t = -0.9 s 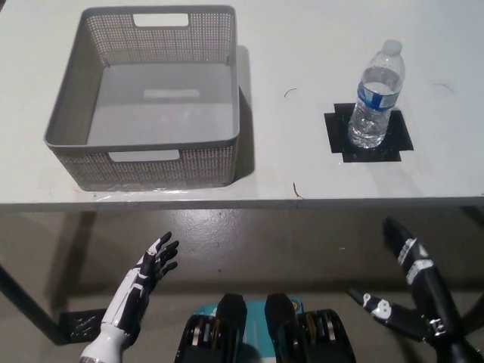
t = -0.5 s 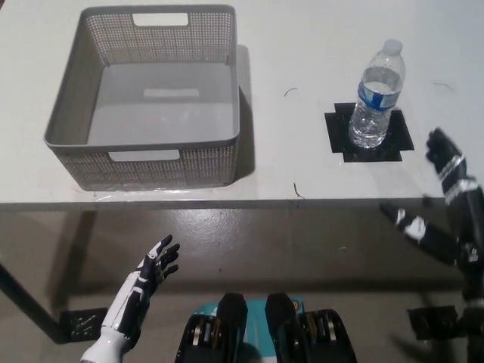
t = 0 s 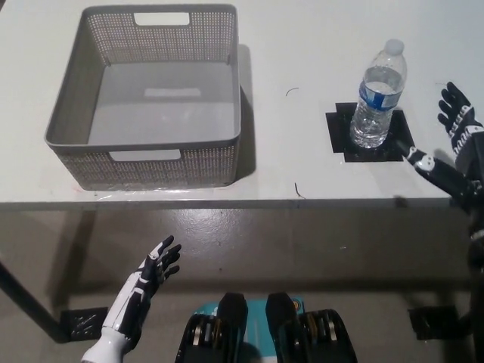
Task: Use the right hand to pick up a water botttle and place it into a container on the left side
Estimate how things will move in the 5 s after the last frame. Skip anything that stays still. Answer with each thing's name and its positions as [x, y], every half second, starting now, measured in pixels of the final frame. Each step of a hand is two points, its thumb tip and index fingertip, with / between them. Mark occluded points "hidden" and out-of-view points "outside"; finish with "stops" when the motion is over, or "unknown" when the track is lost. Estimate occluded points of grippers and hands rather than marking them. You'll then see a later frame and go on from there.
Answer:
clear water bottle with blue label: [377, 97] [377, 97] [377, 96] [363, 90] [346, 87] [307, 31] [197, 20] [160, 79] [163, 117] stops
right robot hand: [398, 142]/[450, 83] [390, 113]/[431, 80] [375, 102]/[408, 77] [355, 80]/[383, 70] [341, 71]/[366, 62] [301, 14]/[334, 12] [182, 1]/[211, 0] [138, 57]/[154, 26] [123, 85]/[156, 34] [115, 52]/[169, 0] [207, 74]/[250, 1]

